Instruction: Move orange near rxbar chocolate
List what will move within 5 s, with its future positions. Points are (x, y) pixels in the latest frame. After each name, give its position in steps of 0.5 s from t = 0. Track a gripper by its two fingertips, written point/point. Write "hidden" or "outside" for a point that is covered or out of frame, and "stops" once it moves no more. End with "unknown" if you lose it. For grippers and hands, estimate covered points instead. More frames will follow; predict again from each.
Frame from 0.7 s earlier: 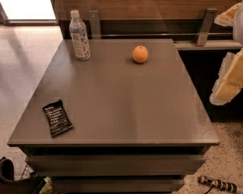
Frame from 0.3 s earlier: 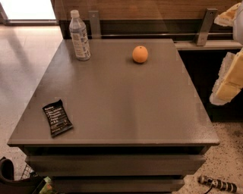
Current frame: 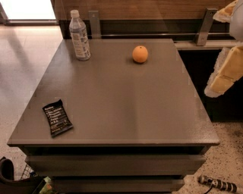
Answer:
robot gripper with yellow fingers: (207, 94)/(214, 17) (185, 73)/(207, 13) (169, 61)/(199, 15) (157, 56)/(190, 19) (150, 56)/(184, 24) (140, 58)/(171, 29) (129, 59)/(158, 35) (123, 61)/(148, 41) (124, 62)/(144, 47) (126, 59)/(134, 50) (126, 59)/(133, 51)

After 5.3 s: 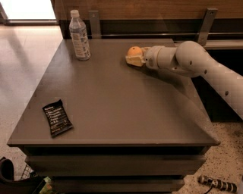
orange: (135, 55) (138, 51) (144, 49) (143, 59) (129, 77) (111, 93) (93, 108) (85, 113) (82, 116) stops
robot gripper with yellow fingers: (126, 59)/(132, 51) (129, 56)/(134, 48) (134, 54)/(140, 45) (131, 64)/(138, 54) (117, 83)/(125, 72) (98, 100)/(107, 86) (79, 117)/(88, 100) (71, 123)/(81, 105) (69, 125)/(78, 108) stops

